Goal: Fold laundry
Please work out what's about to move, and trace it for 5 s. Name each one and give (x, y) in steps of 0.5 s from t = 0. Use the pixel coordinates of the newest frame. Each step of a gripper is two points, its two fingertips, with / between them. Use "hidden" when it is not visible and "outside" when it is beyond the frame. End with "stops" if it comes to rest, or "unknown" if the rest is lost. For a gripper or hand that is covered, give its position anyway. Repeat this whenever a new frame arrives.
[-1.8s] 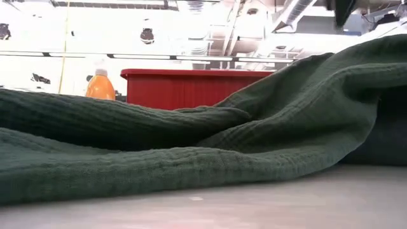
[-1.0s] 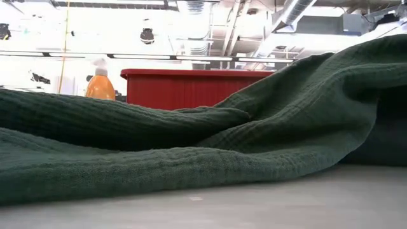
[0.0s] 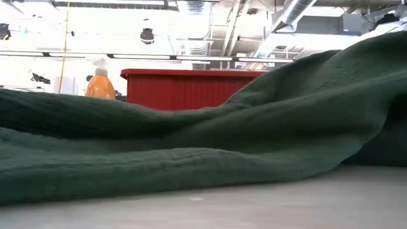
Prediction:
green button-up shirt: (215, 130) (211, 132) (209, 135) (210, 142) stops
robot's left gripper: outside outside outside outside (10, 27)/(2, 24) (104, 72)/(104, 71) (107, 72)/(107, 72) (95, 87)/(95, 87) (90, 89)/(90, 89) (90, 89)/(90, 89) (93, 86)/(93, 86)
robot's right gripper: outside outside outside (389, 11)/(379, 28) (297, 30)/(297, 41) (275, 46)/(277, 54) (266, 43)/(269, 51) (257, 43)/(262, 51) (254, 47)/(260, 54) (243, 84)/(251, 86) (214, 100)/(222, 105)

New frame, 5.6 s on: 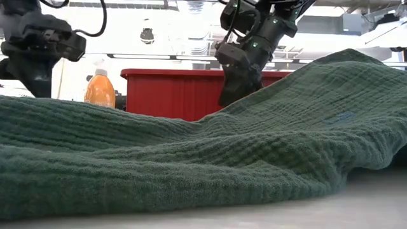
green button-up shirt: (210, 145) (210, 145) (210, 145) (210, 145) (213, 140) (214, 127) (206, 108) (200, 99) (206, 113) (209, 126) (210, 127)
robot's left gripper: (47, 99)/(48, 99) (46, 114)/(47, 113) (39, 141)/(37, 142) (45, 144)/(43, 146) (40, 143)/(40, 143) (53, 109)/(53, 109) (15, 36)/(15, 36) outside outside outside outside
robot's right gripper: (217, 108)/(222, 112) (223, 112)/(228, 115) (230, 114)/(237, 117) (234, 140)/(244, 141) (241, 138)/(241, 138) (239, 79)/(240, 80) (254, 44)/(254, 44) (300, 12)/(299, 14) (303, 42)/(301, 45) (332, 26)/(324, 42) (297, 101)/(302, 100)

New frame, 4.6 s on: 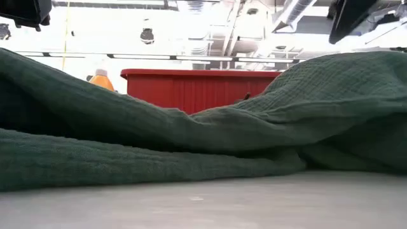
green button-up shirt: (209, 128) (212, 127) (223, 131) (225, 133) (219, 135) (204, 144) (200, 147) (200, 147) (200, 147) (229, 137) (221, 134)
robot's right gripper: (327, 39)/(321, 52) (292, 99)/(299, 97) (316, 28)/(317, 42) outside outside (330, 156)/(333, 156) (343, 102)/(347, 110) (337, 112)/(359, 133) (280, 130)/(306, 158) (331, 84)/(332, 86) (342, 55)/(343, 56)

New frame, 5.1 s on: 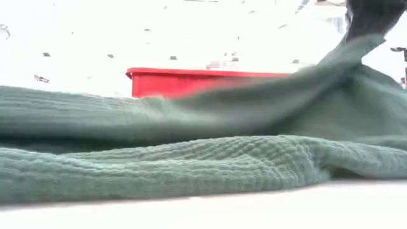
green button-up shirt: (219, 134) (205, 152) (203, 153) (200, 155) (200, 155) (197, 156) (202, 157) (212, 134) (213, 129) (213, 125) (211, 123)
robot's left gripper: outside outside outside outside outside outside outside (26, 119)/(24, 118) outside outside (198, 93)/(198, 93)
robot's right gripper: (336, 69)/(336, 70) (374, 121)/(371, 118) outside (387, 62)/(405, 73) outside outside outside outside outside outside outside

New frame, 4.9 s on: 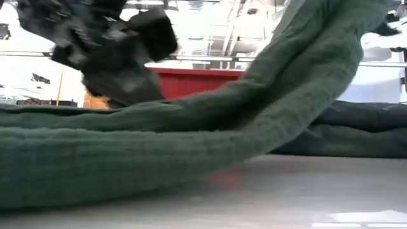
green button-up shirt: (210, 121) (216, 129) (216, 131) (207, 135) (198, 140) (189, 144) (193, 147) stops
robot's left gripper: (157, 102)/(157, 101) (310, 131)/(310, 131) (252, 65)/(252, 65) (137, 28)/(137, 28) (109, 9)/(109, 9) (96, 16)/(96, 16) (111, 10)/(111, 10) (101, 40)/(101, 40) (117, 42)/(109, 24) (131, 81)/(124, 55) (118, 120)/(111, 97)
robot's right gripper: outside outside outside outside outside outside outside outside (326, 39)/(337, 61) (313, 107)/(328, 125) (315, 151)/(331, 165)

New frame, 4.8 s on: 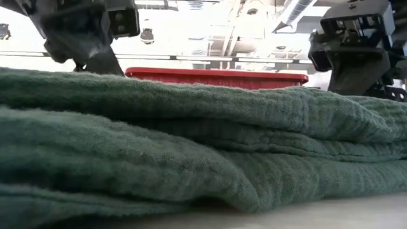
green button-up shirt: (193, 147) (189, 146) (183, 137) (177, 128) (169, 123) (158, 121) (156, 121) (158, 119) (159, 119) (161, 119) (156, 121)
robot's left gripper: (126, 99)/(120, 76) (94, 153)/(80, 130) (103, 149)/(90, 126) (69, 142)/(50, 115) (141, 2)/outside outside (227, 7)/outside (234, 29)/outside (234, 26)/outside (231, 5)/(231, 3) outside
robot's right gripper: (314, 120)/(329, 138) (307, 160)/(324, 174) (293, 144)/(299, 152) (274, 78)/(274, 81) (236, 7)/(235, 9) (233, 18)/(233, 20) (232, 16)/(231, 18) (235, 12)/(234, 15) (235, 12)/(235, 14) (238, 7)/(236, 15) outside

